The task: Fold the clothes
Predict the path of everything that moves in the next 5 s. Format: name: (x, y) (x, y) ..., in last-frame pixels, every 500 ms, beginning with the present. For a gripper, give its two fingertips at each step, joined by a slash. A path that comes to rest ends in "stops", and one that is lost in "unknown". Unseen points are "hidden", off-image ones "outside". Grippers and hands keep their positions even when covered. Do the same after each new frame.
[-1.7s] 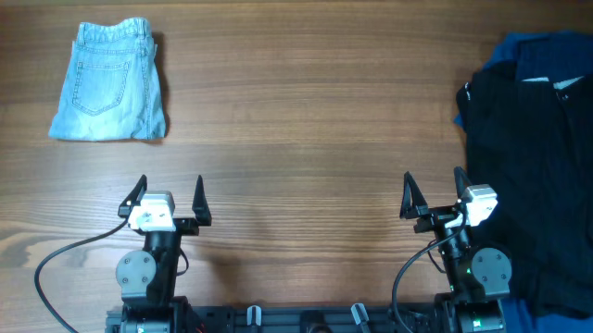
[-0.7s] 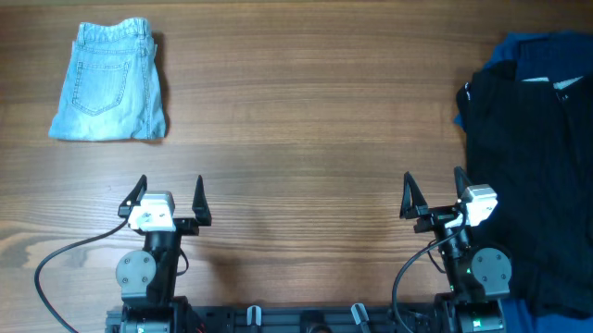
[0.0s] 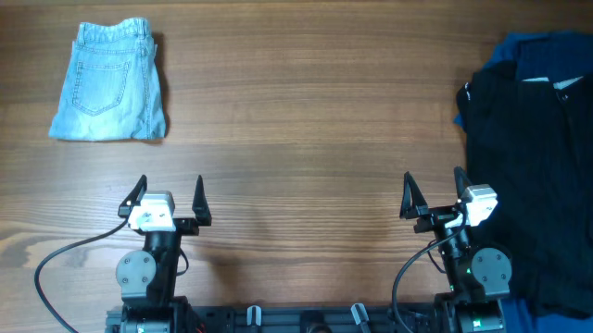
robot's right gripper: (409, 173)/(455, 168) (409, 173)/(455, 168) (409, 173)/(455, 168) (409, 173)/(455, 168) (409, 173)/(455, 168) (409, 173)/(455, 168) (410, 173)/(457, 168) (439, 171)/(485, 176) (491, 70)/(557, 88) (487, 39)/(536, 53) (468, 68)/(493, 81)

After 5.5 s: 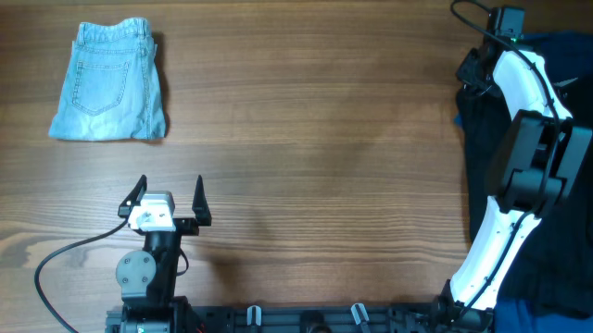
black shorts: (536, 179) (529, 174) (417, 148) (382, 154) (347, 160) (320, 165) stops
robot's left gripper: (146, 176)/(198, 177) (146, 176)/(198, 177) (146, 176)/(198, 177) (144, 176)/(196, 177) (145, 176)/(196, 177) (141, 165)/(196, 169) (163, 127)/(213, 137) (199, 128)/(215, 129) (198, 134)/(221, 137) (193, 147)/(218, 153) (191, 164)/(210, 163)
robot's right gripper: (476, 79)/(477, 80) (488, 38)/(488, 38) (274, 73)/(275, 73) (180, 153)/(200, 134) (326, 75)/(362, 67) (432, 83)/(475, 91) (428, 81)/(476, 91) (429, 71)/(476, 81) (430, 55)/(477, 66) stops

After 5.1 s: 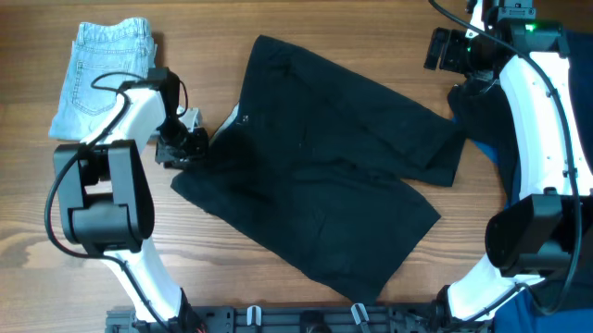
black shorts: (320, 166) (318, 168) (316, 168) (313, 167) (296, 162) (285, 158) stops
robot's left gripper: (191, 169)/(210, 167) (175, 186)/(203, 179) (234, 76)/(234, 76) (255, 98)/(255, 98) (217, 95)/(217, 95) (184, 53)/(204, 49) (144, 80)/(192, 64) stops
robot's right gripper: (430, 55)/(477, 66) (430, 55)/(477, 66) (430, 55)/(477, 65) (430, 55)/(477, 65) (430, 55)/(477, 65) (430, 54)/(477, 64) (422, 99)/(422, 99) (375, 112)/(392, 116) (383, 111)/(402, 117) (383, 115)/(398, 121) (384, 112)/(395, 116)

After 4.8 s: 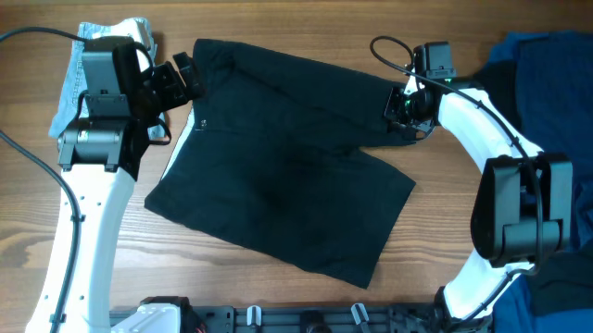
robot's right gripper: (385, 113)/(395, 117) (376, 114)/(381, 115) (379, 115)/(379, 115) (381, 82)/(381, 82) (410, 39)/(410, 39) (408, 28)/(427, 33) (407, 38)/(412, 39) (419, 105)/(439, 111) (405, 114)/(421, 120) (402, 121)/(403, 121) (411, 145)/(411, 145)

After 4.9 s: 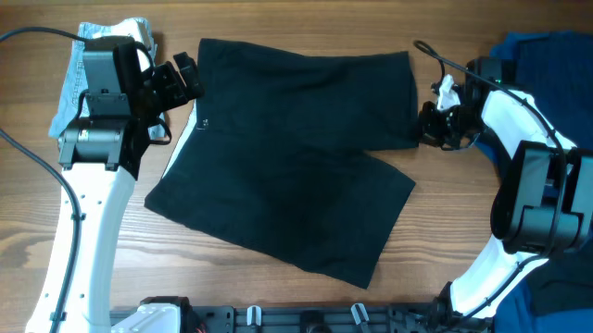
black shorts: (289, 155) (292, 159) (293, 161) (293, 161) (293, 161) (293, 161) (290, 159) (281, 151) stops
robot's left gripper: (144, 80)/(193, 65) (144, 80)/(193, 65) (144, 80)/(192, 65) (168, 74)/(212, 60) (225, 50)/(225, 50) (247, 67)/(247, 67) (235, 67)/(235, 67) (206, 47)/(206, 47) (165, 85)/(187, 74) (157, 131)/(184, 115) (159, 134)/(187, 117)
robot's right gripper: (409, 137)/(409, 137) (416, 147)/(420, 149) (419, 66)/(419, 66) (406, 96)/(406, 96) (401, 69)/(426, 75) (407, 40)/(450, 47) (407, 40)/(450, 47) (407, 40)/(450, 47) (405, 47)/(446, 59) (390, 104)/(390, 104) (388, 128)/(389, 128)

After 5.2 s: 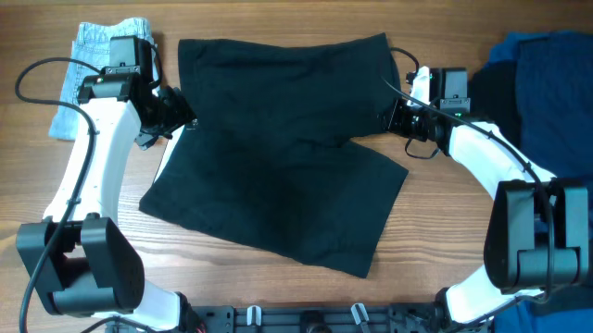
black shorts: (279, 149) (282, 150) (285, 151) (285, 151) (285, 151) (293, 142) stops
robot's left gripper: (159, 134)/(187, 117) (158, 133)/(188, 115) (157, 131)/(188, 113) (157, 134)/(189, 114) (155, 133)/(187, 114) (155, 131)/(187, 112) (144, 160)/(182, 137) (155, 188)/(196, 163) (161, 195)/(200, 170) stops
robot's right gripper: (381, 116)/(381, 116) (373, 126)/(373, 126) (394, 109)/(396, 110) (398, 174)/(398, 174) (398, 178)/(399, 179) (417, 142)/(417, 142) (431, 135)/(435, 138) (385, 219)/(397, 224) (378, 237)/(410, 251) (374, 255)/(391, 265) (371, 241)/(385, 249)

